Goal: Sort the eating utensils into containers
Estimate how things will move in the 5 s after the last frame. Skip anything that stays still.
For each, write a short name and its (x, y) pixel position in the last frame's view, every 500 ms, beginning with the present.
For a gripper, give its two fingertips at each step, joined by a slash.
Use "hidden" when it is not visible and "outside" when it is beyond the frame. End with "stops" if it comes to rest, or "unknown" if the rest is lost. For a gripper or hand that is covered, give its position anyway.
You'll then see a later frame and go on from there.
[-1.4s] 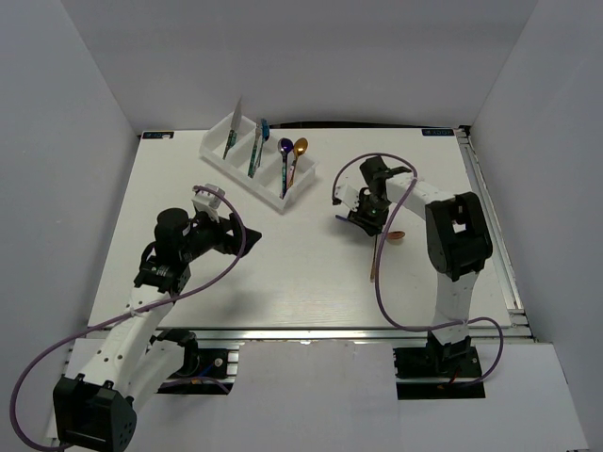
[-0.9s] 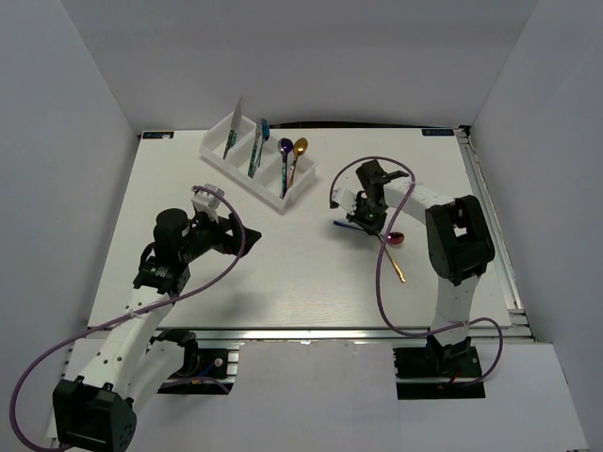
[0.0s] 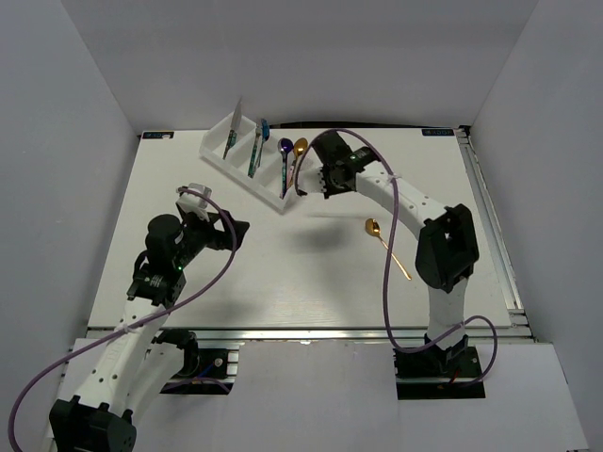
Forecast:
iridescent spoon: hidden hidden hidden (303, 156) (301, 165) (302, 169) stops
robot's left gripper: (220, 214)/(247, 222) (213, 213)/(242, 219) (210, 212)/(239, 218) (210, 212)/(239, 218) (210, 212)/(238, 218) (210, 212)/(239, 218) (210, 212)/(239, 219) (228, 216)/(252, 221) (323, 233)/(339, 232) (352, 245)/(366, 242) (304, 229)/(326, 223)
robot's right gripper: (350, 180)/(350, 180) (312, 150)/(312, 150) (305, 150)/(305, 150) (303, 156)/(303, 156) (304, 163)/(294, 152) (300, 168)/(287, 156) (296, 158)/(283, 145) (312, 168)/(310, 142) (400, 213)/(419, 201) (405, 212)/(425, 204) (376, 234)/(395, 223)

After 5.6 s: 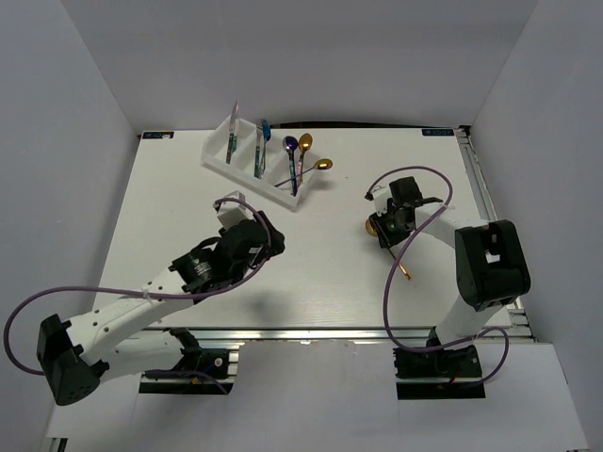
gold spoon: (387, 248) (384, 244) (336, 165) (281, 149) (290, 144) (292, 147) (295, 149) (299, 158) stops
robot's left gripper: (261, 243)/(282, 235) (245, 250)/(266, 241) (230, 245)/(251, 235) (231, 245)/(252, 235) (225, 245)/(246, 234) (223, 247)/(244, 235) (223, 247)/(244, 236) (223, 248)/(244, 236) (222, 248)/(243, 236) (237, 226)/(270, 232) (267, 228)/(295, 242)
robot's right gripper: (381, 246)/(387, 242) (382, 243)/(382, 243) (326, 158)/(326, 158) (279, 142)/(279, 142) (288, 134)/(288, 134) (291, 134)/(291, 134) (296, 140)/(296, 140) (297, 154)/(301, 153) (288, 145)/(308, 138) (332, 151)/(352, 134) (364, 202)/(384, 180)

